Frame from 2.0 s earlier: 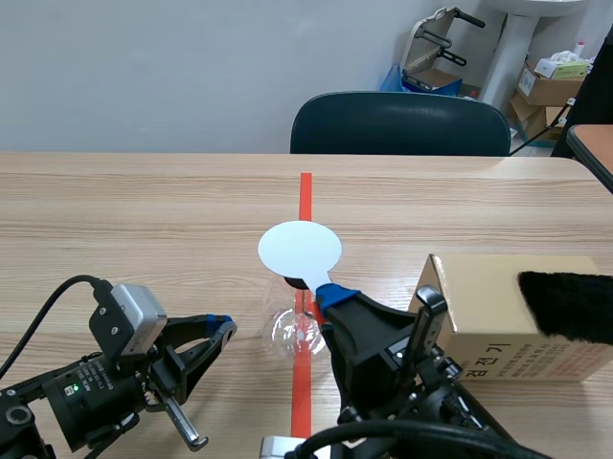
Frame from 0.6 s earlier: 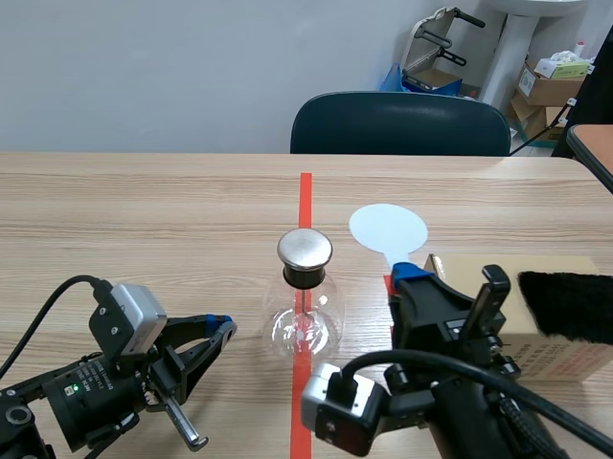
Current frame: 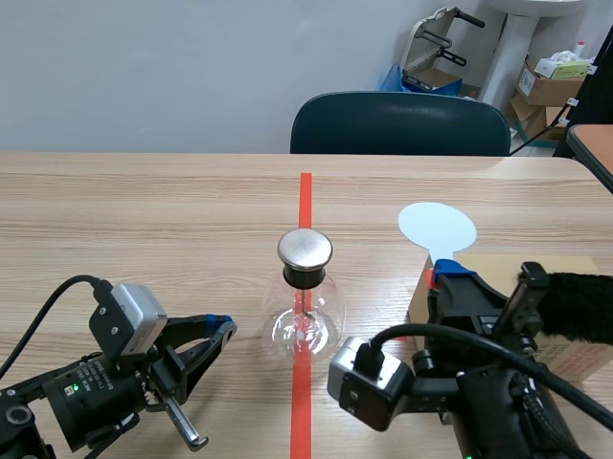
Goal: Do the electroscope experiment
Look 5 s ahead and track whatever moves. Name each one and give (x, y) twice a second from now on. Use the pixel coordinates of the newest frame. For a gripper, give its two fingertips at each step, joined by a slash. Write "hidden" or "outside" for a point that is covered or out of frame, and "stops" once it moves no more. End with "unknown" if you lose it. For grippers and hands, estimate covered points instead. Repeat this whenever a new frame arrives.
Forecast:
white paddle with red-taped handle: (439, 241) (346, 253) (315, 258) (315, 258) (386, 249) (448, 240) (406, 246) (356, 253) (317, 258) (345, 253) (413, 244)
robot's right gripper: (433, 279)/(434, 277) (350, 295)/(351, 293) (327, 305)/(327, 303) (327, 304)/(327, 303) (404, 281)/(404, 280) (447, 278)/(448, 277) (378, 286)/(378, 285) (331, 303)/(331, 301) (331, 303)/(331, 301) (358, 292)/(359, 291) (431, 278)/(432, 277)

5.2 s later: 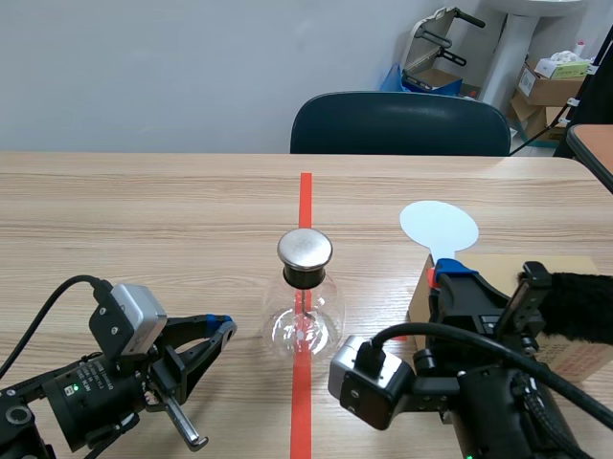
white paddle with red-taped handle: (441, 240) (440, 240) (440, 240) (440, 240) (440, 240) (440, 240) (450, 259) (468, 295) (477, 312) (486, 329) (490, 336)
robot's left gripper: (232, 324)/(232, 324) (232, 324)/(232, 324) (232, 324)/(232, 324) (232, 324)/(232, 324) (232, 322)/(232, 322) (232, 322)/(232, 322) (239, 318)/(239, 318) (203, 336)/(221, 373) (181, 412)/outside (196, 406)/outside (218, 401)/outside
robot's right gripper: (438, 278)/(439, 277) (438, 278)/(438, 277) (438, 278)/(438, 277) (438, 278)/(438, 277) (438, 278)/(438, 277) (438, 278)/(438, 277) (449, 271)/(450, 270) (484, 336)/(485, 335) (480, 374)/(480, 373) (499, 383)/(500, 382) (490, 403)/(510, 360)

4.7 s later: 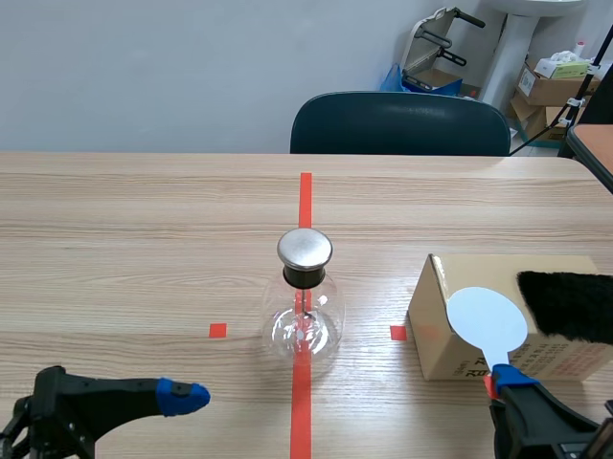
white paddle with red-taped handle: (489, 335) (496, 357) (515, 401) (537, 425) stops
robot's left gripper: (205, 401)/outside (222, 400)/outside stops
robot's right gripper: (499, 383)/(500, 382) (485, 416)/(517, 344) stops

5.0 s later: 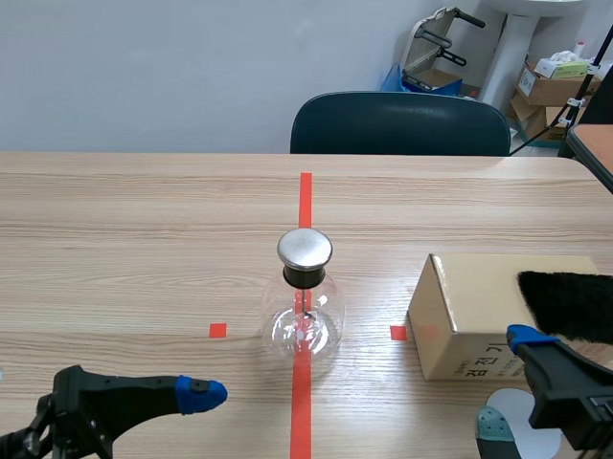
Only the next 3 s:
robot's left gripper: (222, 400)/outside (236, 380)/(255, 422) (211, 250)/(215, 254) (146, 209)/(147, 209) (127, 230)/(127, 230) (115, 242)/(115, 242) (105, 233)/(105, 233)
robot's right gripper: (485, 416)/(517, 344) (487, 415)/(524, 343) (496, 295)/outside (413, 222)/(530, 149) (336, 228)/(439, 151) (336, 227)/(439, 152) (344, 245)/(443, 172)

